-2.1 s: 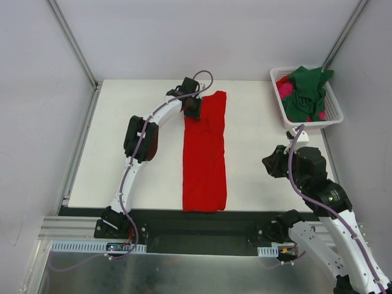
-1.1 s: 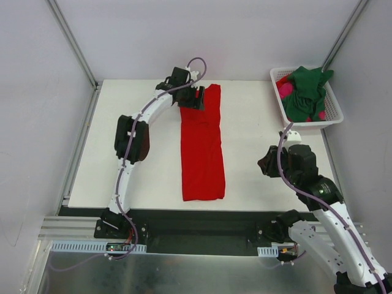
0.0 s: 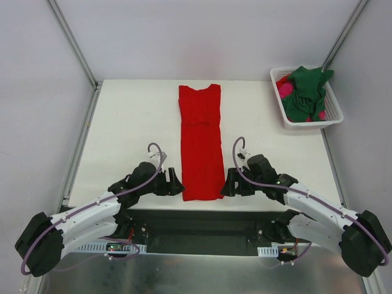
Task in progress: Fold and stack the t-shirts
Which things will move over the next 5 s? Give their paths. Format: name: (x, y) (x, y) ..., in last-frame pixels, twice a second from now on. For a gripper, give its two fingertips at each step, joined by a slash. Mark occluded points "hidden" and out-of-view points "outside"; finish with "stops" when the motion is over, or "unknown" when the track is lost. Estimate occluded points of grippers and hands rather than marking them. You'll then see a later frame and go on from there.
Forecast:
red t-shirt: (202, 144) (202, 144) (202, 144) (202, 144) (201, 143) (201, 138) (200, 133) (200, 127) (201, 124) (201, 122) (200, 120)
robot's left gripper: (173, 187)/(184, 188) (177, 191)/(188, 191) (184, 190)/(192, 190) (186, 192)/(187, 192) (186, 192)/(186, 192) (191, 181)/(191, 181) (185, 172)/(185, 172) (181, 151)/(181, 151) (190, 133)/(190, 133) (186, 121)/(186, 121) (185, 117)/(185, 117)
robot's right gripper: (221, 193)/(234, 192) (216, 193)/(229, 193) (213, 192)/(222, 192) (218, 195)/(219, 195) (217, 195)/(217, 195) (213, 190)/(213, 190) (215, 175)/(215, 175) (211, 156)/(211, 156) (216, 137)/(216, 137) (216, 125)/(216, 125) (215, 119)/(215, 119)

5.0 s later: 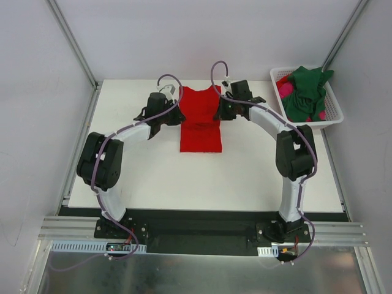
red t-shirt: (200, 120) (200, 120) (200, 120) (200, 120) (200, 120) (200, 120) (200, 122) (202, 134) (207, 145) stops
robot's left gripper: (185, 117)/(185, 117) (179, 117)/(190, 116) (169, 113)/(184, 111) (173, 149)/(189, 149) (174, 151)/(189, 150) (177, 146)/(192, 146) (184, 148)/(185, 148) (180, 163)/(181, 163) (179, 171)/(180, 171) (181, 163)/(181, 163) (200, 153)/(200, 153)
robot's right gripper: (215, 119)/(215, 119) (212, 118)/(220, 118) (222, 123)/(232, 125) (216, 149)/(226, 149) (216, 149)/(226, 150) (215, 147)/(224, 148) (219, 150)/(219, 150) (223, 164)/(223, 164) (220, 178)/(224, 178) (226, 169)/(228, 169) (214, 153)/(214, 153)

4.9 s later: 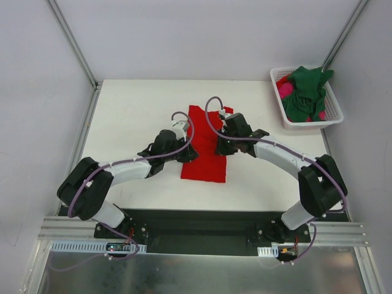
robot's left gripper: (199, 154)/(199, 154) (205, 151)/(205, 151) (204, 145)/(204, 145) (203, 142)/(203, 142) (200, 138)/(200, 138) (192, 124)/(192, 124) (178, 158)/(179, 159) (172, 170)/(178, 171) (181, 171)/(189, 171) (182, 174)/(187, 173) (182, 175)/(187, 175)
robot's right gripper: (215, 153)/(215, 153) (211, 152)/(211, 152) (216, 145)/(216, 145) (216, 140)/(216, 140) (219, 136)/(219, 136) (231, 131)/(231, 131) (228, 158)/(238, 158) (222, 178)/(233, 179) (222, 181)/(233, 183) (218, 177)/(229, 179) (218, 175)/(225, 176)

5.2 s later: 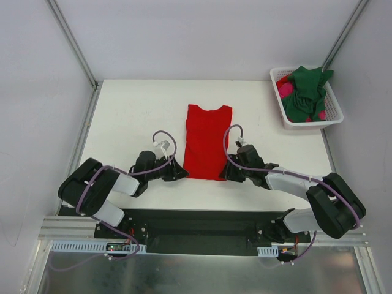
red t-shirt: (207, 143) (207, 144) (206, 148) (206, 151) (206, 141) (206, 133) (206, 126) (206, 132) (207, 151) (208, 155) (207, 149)
robot's left gripper: (184, 173)/(189, 173) (188, 173)/(189, 173) (186, 174)/(187, 174) (183, 173)/(183, 173) (189, 151)/(189, 151) (188, 126)/(188, 126) (189, 120)/(189, 120) (189, 151)/(189, 151) (190, 177)/(190, 177) (189, 175)/(189, 175) (188, 140)/(188, 140)
robot's right gripper: (219, 176)/(225, 177) (222, 177)/(222, 177) (226, 180)/(226, 180) (230, 176)/(230, 176) (228, 159)/(228, 159) (227, 133)/(227, 133) (228, 124)/(228, 124) (226, 151)/(226, 151) (231, 177)/(231, 177) (236, 176)/(236, 176) (231, 142)/(231, 142)

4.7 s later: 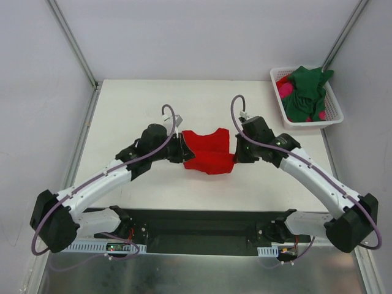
robot's left gripper: (194, 154)/(194, 154) (188, 131)/(188, 131) (190, 132)/(191, 132) (168, 125)/(184, 124) (167, 145)/(180, 145) (183, 154)/(192, 155) (185, 154)/(193, 155) (186, 155)/(193, 156) (188, 156)/(191, 156) (189, 155)/(189, 155) (185, 158)/(185, 158)
robot's right gripper: (235, 159)/(235, 159) (228, 132)/(228, 132) (226, 132)/(228, 133) (230, 132)/(243, 134) (233, 149)/(243, 151) (227, 154)/(238, 156) (224, 155)/(235, 157) (222, 158)/(231, 159) (225, 159)/(226, 159) (226, 160)/(226, 160) (228, 158)/(228, 158)

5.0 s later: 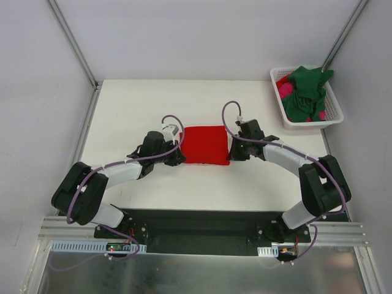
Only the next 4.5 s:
red t-shirt: (205, 145) (204, 146) (200, 149) (200, 149) (200, 149) (200, 149) (200, 150) (198, 154) stops
robot's left gripper: (185, 158)/(185, 158) (184, 160)/(184, 160) (174, 162)/(182, 163) (183, 139)/(184, 140) (203, 141)/(203, 141) (207, 140)/(207, 140) (203, 150)/(203, 150) (200, 156)/(200, 156) (200, 157)/(200, 157) (202, 150)/(202, 150)
robot's right gripper: (228, 159)/(228, 159) (232, 157)/(232, 157) (234, 157)/(246, 157) (222, 143)/(232, 143) (211, 140)/(211, 140) (205, 140)/(205, 140) (205, 143)/(205, 143) (206, 143)/(206, 143) (209, 142)/(209, 142) (217, 134)/(217, 134)

